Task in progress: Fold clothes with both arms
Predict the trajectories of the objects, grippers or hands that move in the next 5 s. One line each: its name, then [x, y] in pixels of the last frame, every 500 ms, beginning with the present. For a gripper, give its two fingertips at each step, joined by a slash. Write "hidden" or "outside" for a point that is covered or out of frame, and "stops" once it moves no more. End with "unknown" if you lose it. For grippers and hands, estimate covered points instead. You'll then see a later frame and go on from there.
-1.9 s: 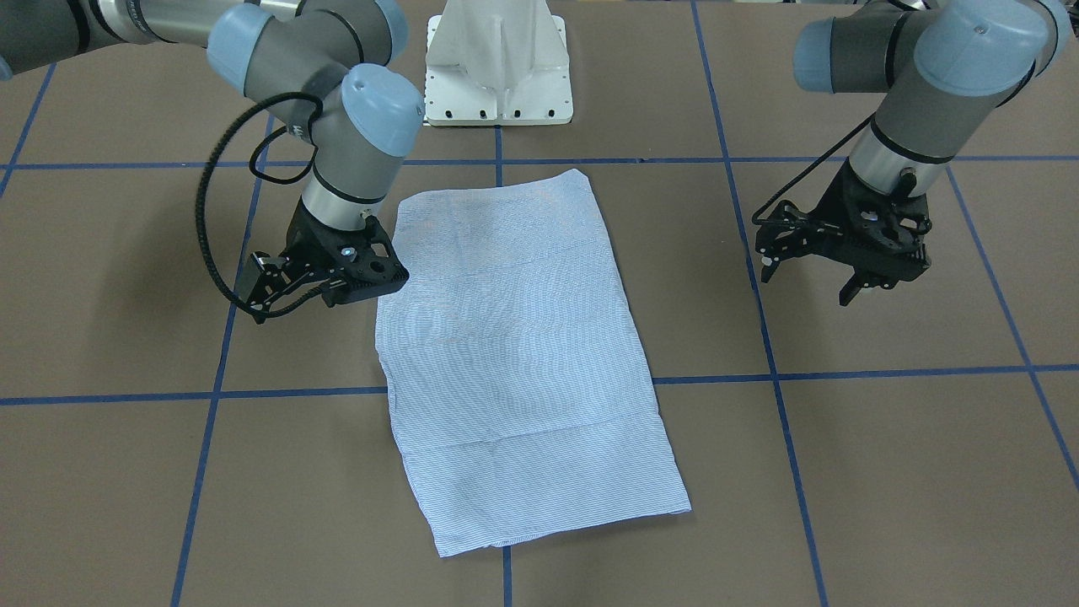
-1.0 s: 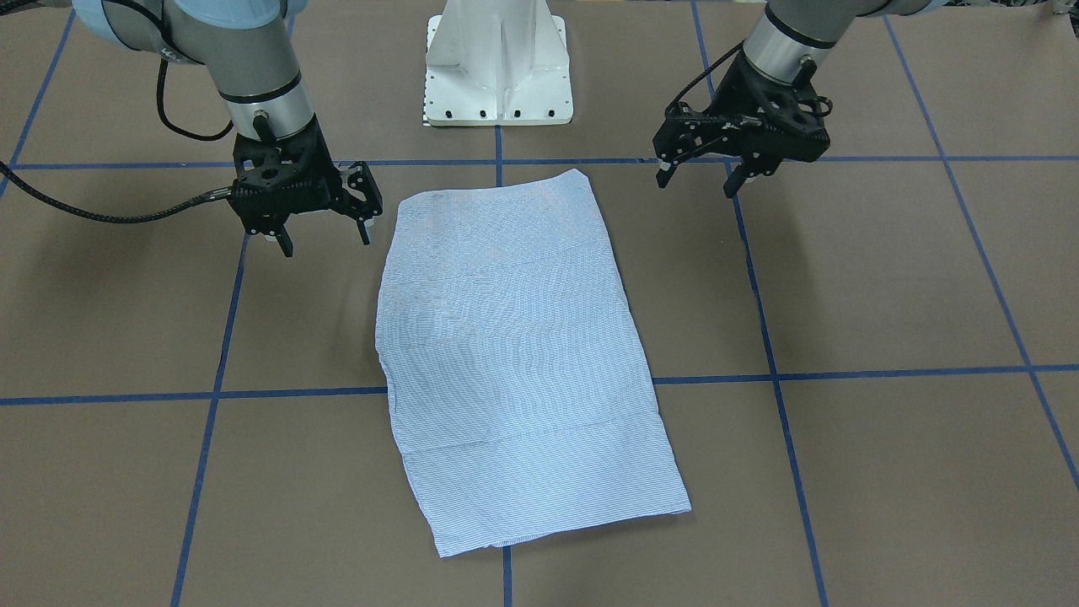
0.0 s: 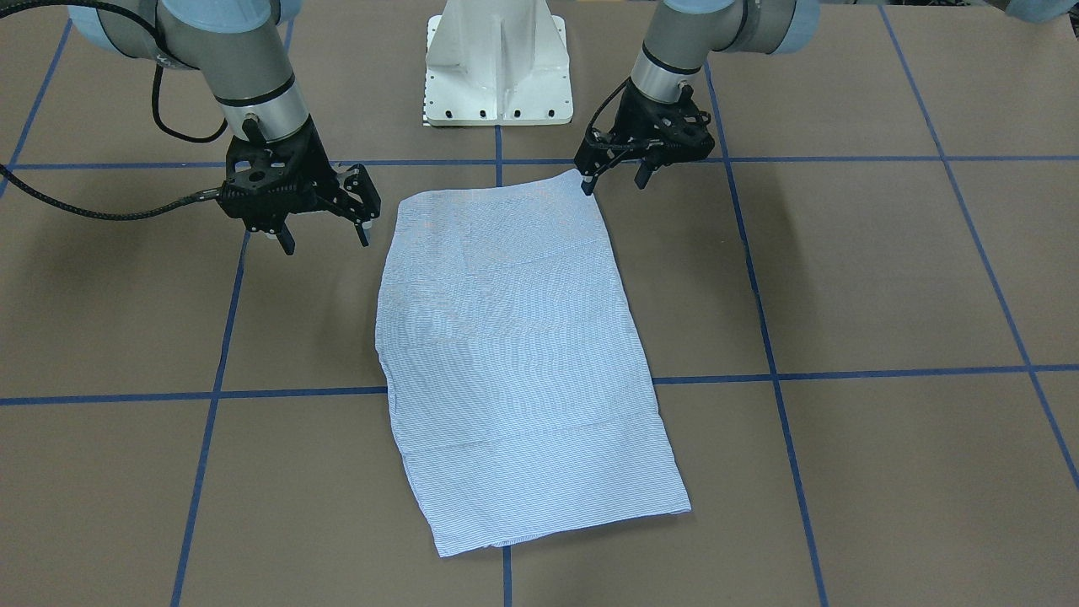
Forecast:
robot's left gripper: [637, 187]/[588, 192] [623, 192]/[577, 197] [606, 182]/[568, 186] [592, 191]/[563, 194] [586, 191]/[563, 193] [573, 190]/[572, 190] stops
robot's right gripper: [364, 243]/[296, 252] [365, 244]/[296, 252] [365, 245]/[297, 253] [366, 245]/[298, 253] [368, 246]/[300, 254] [394, 237]/[335, 230] [424, 218]/[380, 196] [442, 210]/[403, 187] [454, 222]/[418, 199] [455, 219]/[424, 198] [454, 222]/[426, 202]

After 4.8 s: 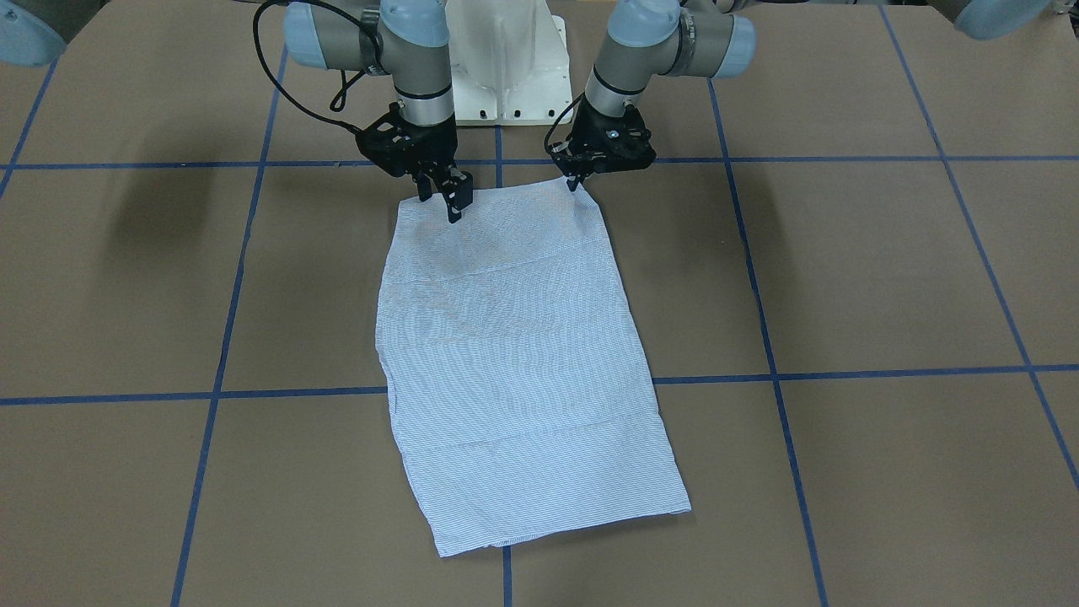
light blue striped cloth: [521, 361] [521, 361] [521, 361] [521, 361] [522, 362] [522, 363] [522, 363] [508, 324] [493, 284] [479, 247] [481, 283]
robot's left gripper: [573, 190]/[572, 190] [573, 189]/[572, 189] [573, 190]/[572, 190] [573, 189]/[572, 190] [573, 190]/[572, 190] [573, 190]/[573, 190] [572, 188]/[571, 188] [557, 154]/[556, 154] [545, 87]/[544, 87] [560, 98]/[559, 98] [573, 181]/[572, 181]
robot's right gripper: [454, 220]/[426, 200] [454, 222]/[425, 200] [452, 223]/[423, 200] [453, 224]/[428, 203] [459, 226]/[437, 206] [462, 224]/[445, 209] [455, 219]/[453, 218] [446, 189]/[445, 187] [429, 105]/[427, 104] [433, 113]/[430, 112] [434, 189]/[432, 187]

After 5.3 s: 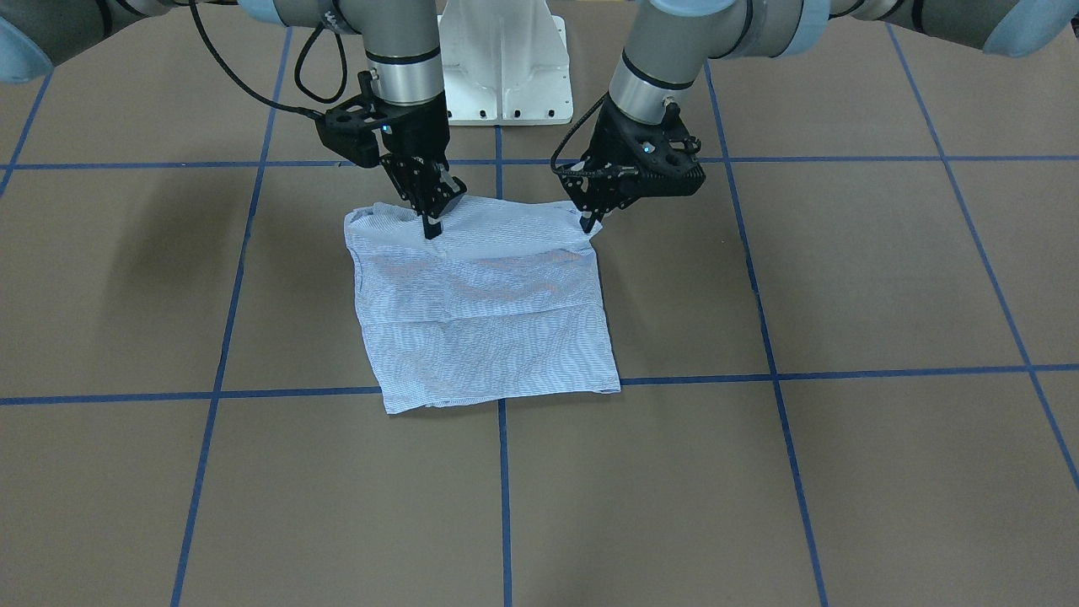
light blue striped cloth: [482, 305] [482, 314] [482, 322] stops
robot's left gripper: [588, 230]/[587, 230] [597, 294]/[596, 294] [612, 337]/[601, 338] [658, 330]/[596, 331] [680, 313]/[617, 309] [757, 290]/[689, 277] [947, 266]/[864, 247] outside outside outside outside
robot's right gripper: [433, 238]/[430, 236] [447, 314]/[444, 313] [442, 350]/[431, 344] [459, 356]/[413, 330] [472, 343]/[418, 316] [398, 314]/[332, 299] [156, 306]/[69, 309] outside outside outside outside

